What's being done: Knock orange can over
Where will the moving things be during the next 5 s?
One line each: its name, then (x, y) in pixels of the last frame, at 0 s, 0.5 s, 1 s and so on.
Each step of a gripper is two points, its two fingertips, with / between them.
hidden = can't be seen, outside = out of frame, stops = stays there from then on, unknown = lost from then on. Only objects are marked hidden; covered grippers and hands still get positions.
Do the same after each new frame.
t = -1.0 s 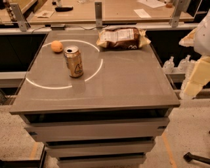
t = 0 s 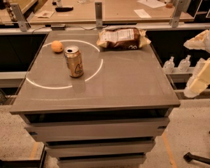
robot gripper: (185, 45)/(187, 94) (179, 49)/(178, 96) (173, 54)/(169, 99) (167, 58)/(160, 102) (160, 61)/(149, 103) (153, 63)/(139, 105) (148, 63)/(133, 104) (144, 61)/(130, 102) (138, 58)/(123, 99) (123, 53)/(107, 93) (107, 52)/(91, 91)

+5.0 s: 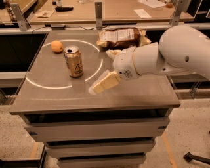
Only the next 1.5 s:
robot gripper: (107, 52)/(91, 91) (104, 52)/(88, 88) (101, 51)/(85, 85) (99, 51)/(84, 83)

